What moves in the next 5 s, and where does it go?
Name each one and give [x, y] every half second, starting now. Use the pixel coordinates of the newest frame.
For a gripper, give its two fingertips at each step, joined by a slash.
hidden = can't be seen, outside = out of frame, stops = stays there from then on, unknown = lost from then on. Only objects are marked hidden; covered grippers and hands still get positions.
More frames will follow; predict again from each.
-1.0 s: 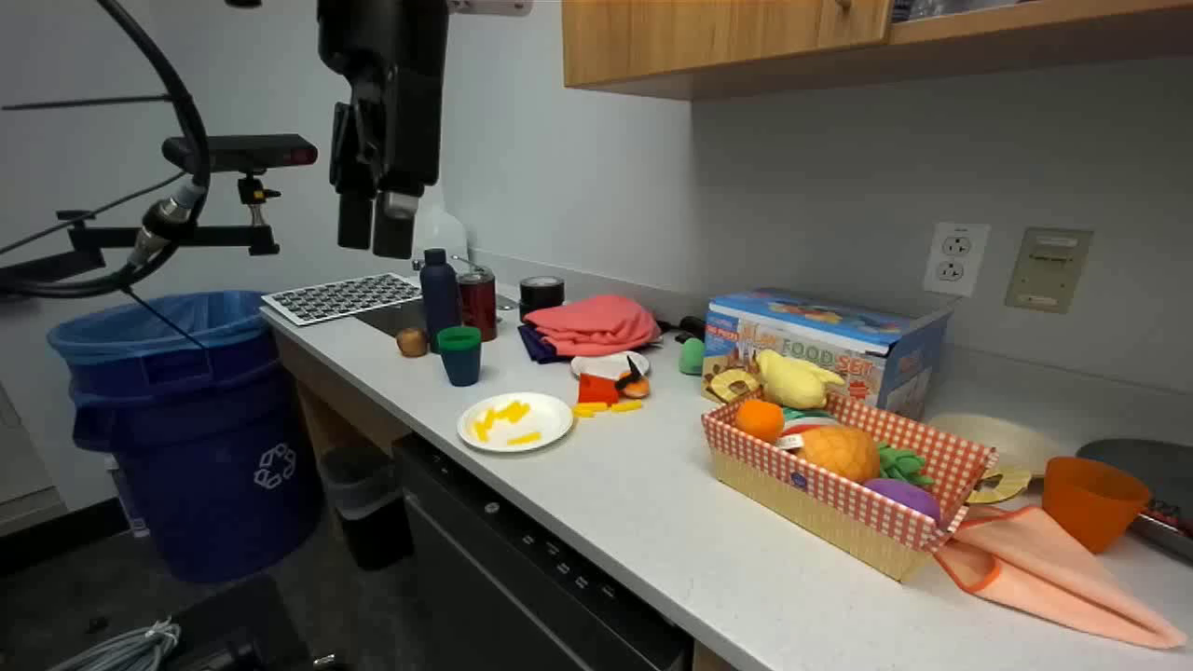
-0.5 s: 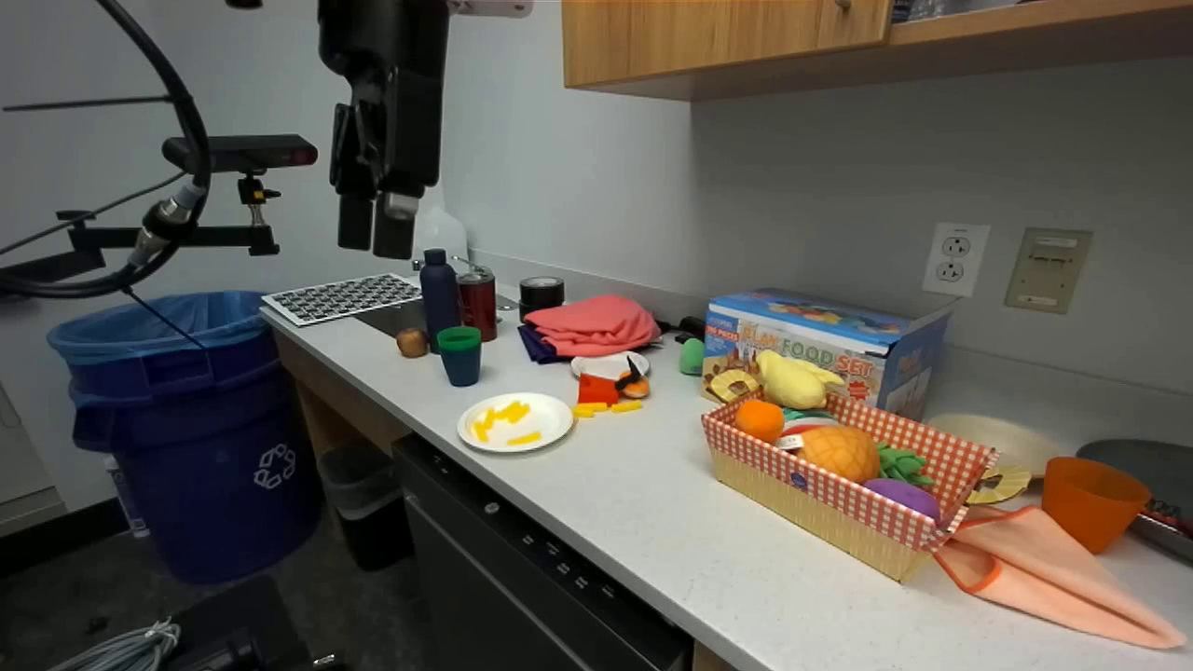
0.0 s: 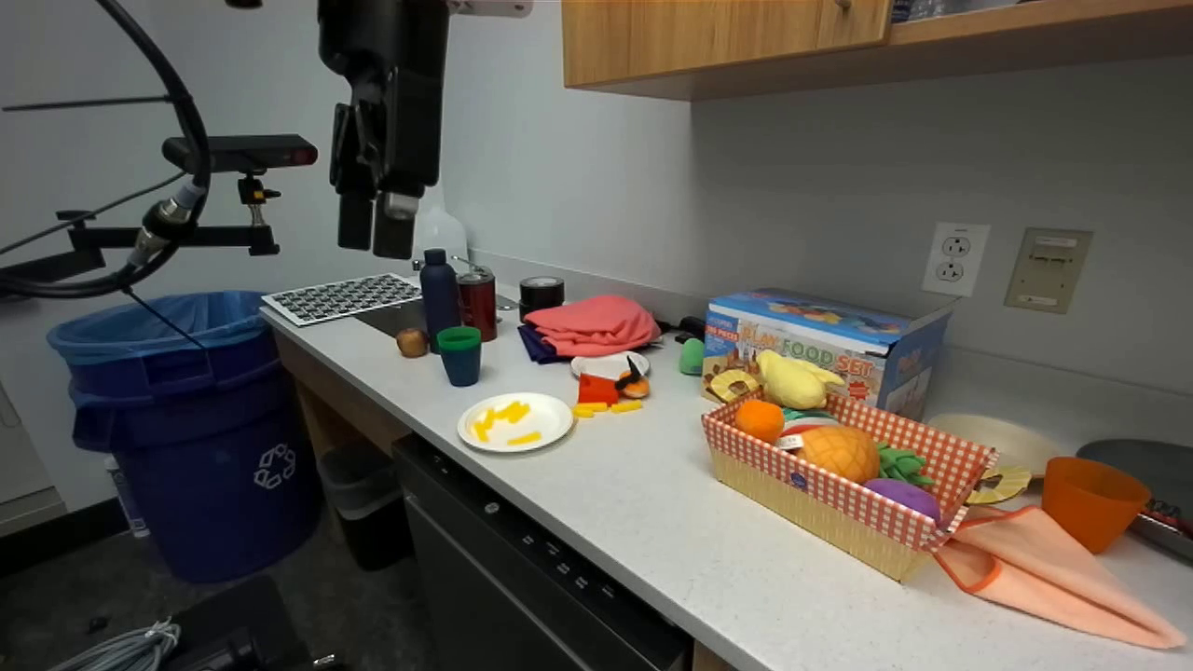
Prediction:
black robot gripper: [352, 246]/[391, 255] [361, 217]/[385, 223] [370, 187]/[379, 191] [390, 153]/[379, 153] [438, 112]/[397, 108] outside outside outside outside outside outside

